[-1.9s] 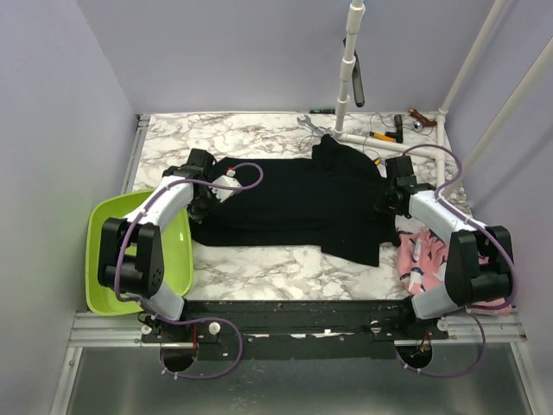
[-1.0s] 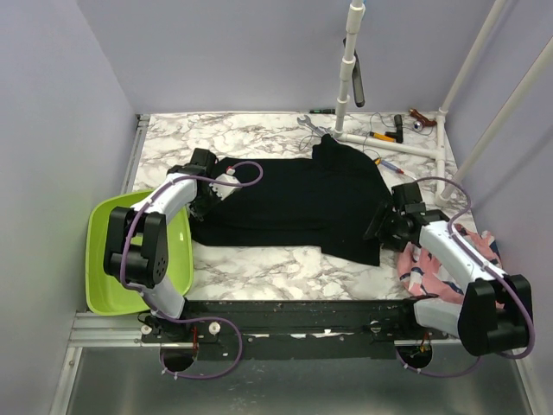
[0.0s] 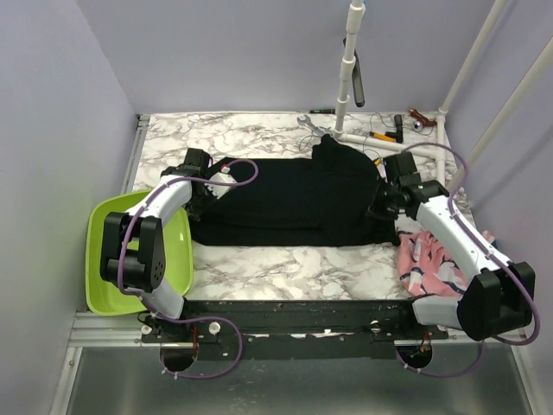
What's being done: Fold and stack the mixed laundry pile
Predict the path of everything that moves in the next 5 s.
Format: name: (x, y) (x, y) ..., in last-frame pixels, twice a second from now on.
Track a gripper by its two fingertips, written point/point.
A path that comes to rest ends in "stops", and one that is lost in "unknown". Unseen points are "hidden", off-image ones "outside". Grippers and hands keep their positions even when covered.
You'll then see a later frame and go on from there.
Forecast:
lime green plastic tub: (139, 252) (139, 252) (138, 252) (138, 252) (138, 252) (138, 252) (138, 252) (138, 252) (138, 252) (132, 255) (129, 257)
robot's left gripper: (195, 216)/(197, 217) (196, 216)/(197, 217) (187, 199)/(196, 207) (199, 194)/(206, 203) (211, 215)/(216, 222) (207, 208)/(213, 215) (205, 201)/(212, 208) (196, 183)/(204, 189) (202, 220)/(208, 232) (193, 234)/(200, 248) (190, 233)/(195, 243)
robot's right gripper: (368, 212)/(368, 212) (357, 180)/(357, 180) (358, 177)/(363, 179) (364, 167)/(370, 169) (319, 212)/(320, 212) (320, 205)/(321, 205) (313, 212)/(314, 212) (312, 176)/(313, 176) (342, 193)/(352, 193) (366, 216)/(382, 220) (373, 219)/(389, 225)

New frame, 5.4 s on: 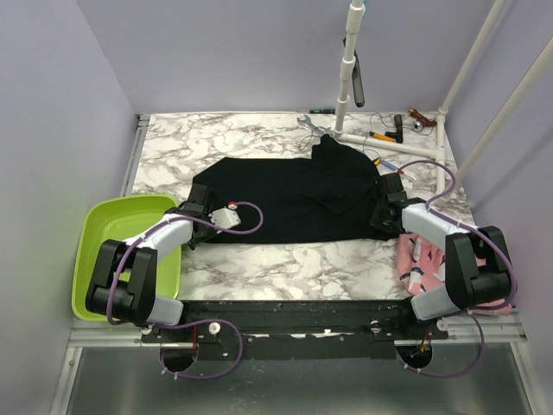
black t-shirt: (298, 198) (297, 205) (297, 216) (297, 223) (297, 223) (297, 223) (297, 224) (296, 227) (295, 238) stops
robot's left gripper: (191, 235)/(192, 238) (189, 243)/(190, 244) (189, 262)/(190, 263) (193, 220)/(201, 239) (196, 169)/(209, 180) (209, 174)/(221, 184) (212, 184)/(219, 192) (214, 195)/(214, 196) (206, 223)/(207, 224) (208, 232)/(213, 245) (195, 242)/(199, 257)
robot's right gripper: (377, 225)/(380, 226) (384, 228)/(384, 228) (389, 242)/(389, 243) (369, 186)/(382, 190) (331, 154)/(347, 156) (325, 157)/(330, 158) (333, 165)/(333, 165) (348, 172)/(348, 172) (359, 224)/(359, 224) (360, 232)/(360, 232) (360, 231)/(360, 232)

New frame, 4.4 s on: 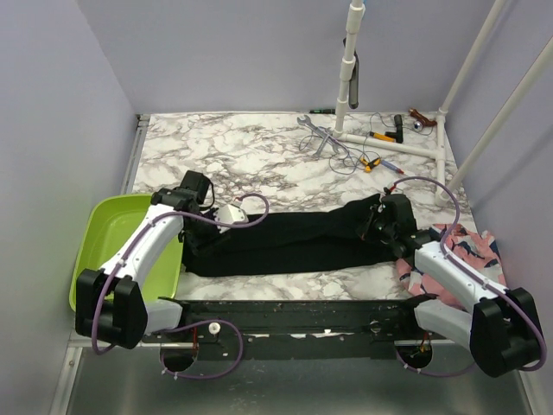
black t-shirt: (295, 240) (295, 240) (295, 240) (294, 232) (293, 229) (293, 234) (293, 236) (293, 237) (293, 239) (294, 232) (296, 222)
robot's left gripper: (207, 242)/(211, 254) (196, 245)/(200, 260) (194, 242)/(195, 246) (195, 192)/(195, 192) (194, 191)/(195, 191) (193, 223)/(193, 223) (193, 221)/(193, 222) (192, 222)/(192, 222) (189, 213)/(193, 226) (198, 200)/(205, 213) (191, 207)/(198, 220)
robot's right gripper: (359, 231)/(359, 231) (360, 231)/(360, 231) (362, 231)/(362, 231) (370, 190)/(370, 190) (365, 191)/(365, 191) (346, 242)/(354, 244) (356, 213)/(372, 217) (362, 228)/(363, 228) (368, 222)/(379, 225) (372, 211)/(378, 213) (365, 176)/(373, 178)

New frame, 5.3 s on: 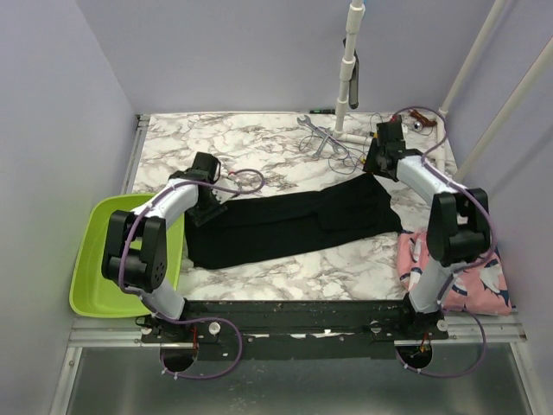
black t-shirt: (296, 222) (295, 221) (289, 218) (289, 221) (288, 222) (288, 223) (288, 223) (288, 222) (298, 212) (312, 201) (316, 200)
robot's left gripper: (190, 208)/(199, 222) (197, 196)/(205, 210) (207, 219)/(207, 236) (201, 229)/(204, 247) (189, 218)/(202, 234) (196, 232)/(207, 245) (198, 242)/(207, 255) (200, 250)/(201, 250) (220, 222)/(221, 222) (267, 185)/(267, 185) (277, 186)/(278, 187)
robot's right gripper: (369, 169)/(382, 173) (369, 209)/(381, 214) (359, 180)/(369, 183) (356, 175)/(368, 177) (279, 212)/(289, 198) (236, 301)/(232, 290) (227, 301)/(223, 290) (227, 293)/(227, 293) (255, 259)/(255, 259) (304, 217)/(304, 217) (318, 212)/(318, 212)

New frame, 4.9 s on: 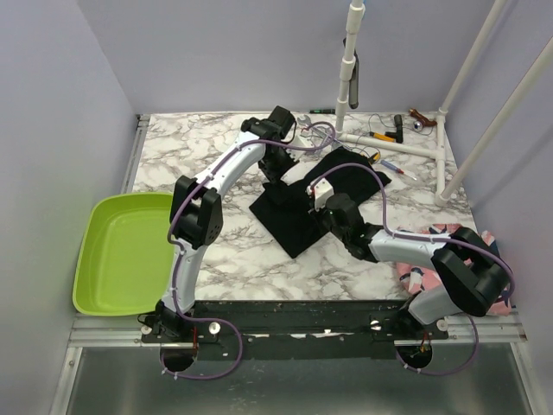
black t-shirt: (315, 200) (317, 200) (317, 200) (318, 200) (339, 189) (346, 187) (342, 192) (335, 202) (327, 212) (320, 223) (315, 232)
robot's left gripper: (276, 184)/(276, 184) (280, 183)/(284, 190) (275, 146)/(288, 161) (239, 163)/(254, 175) (242, 165)/(257, 177) (270, 183)/(284, 199) (279, 185)/(294, 195) (282, 188)/(293, 194) (265, 174)/(278, 184) (244, 214)/(247, 234) (248, 239)/(245, 264)
robot's right gripper: (316, 210)/(316, 210) (326, 210)/(334, 206) (317, 201)/(322, 197) (287, 211)/(288, 209) (324, 186)/(327, 184) (352, 167)/(356, 166) (363, 166)/(371, 165) (316, 216)/(331, 207) (311, 233)/(313, 230) (283, 288)/(284, 283) (302, 252)/(310, 245)

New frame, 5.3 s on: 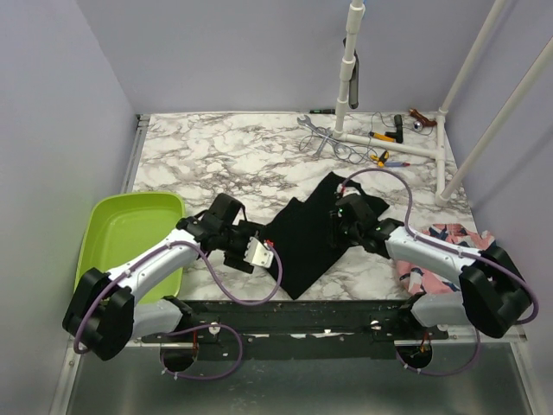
black t-shirt: (315, 232) (315, 232) (315, 232) (309, 232) (302, 233) (300, 233) (304, 223) (316, 209) (322, 204) stops
robot's left gripper: (259, 237)/(251, 262) (261, 242)/(250, 263) (256, 245)/(253, 251) (247, 243)/(247, 244) (239, 254)/(239, 254) (233, 254)/(233, 254) (234, 237)/(234, 237) (283, 170)/(283, 171) (321, 156)/(321, 157) (318, 159)/(318, 161) (299, 137)/(308, 156)
robot's right gripper: (329, 239)/(337, 238) (337, 232)/(348, 232) (286, 301)/(291, 282) (278, 312)/(284, 291) (272, 304)/(279, 288) (271, 296)/(273, 291) (280, 270)/(280, 270) (336, 209)/(336, 209) (365, 198)/(365, 198) (365, 195)/(371, 195) (357, 180)/(367, 182)

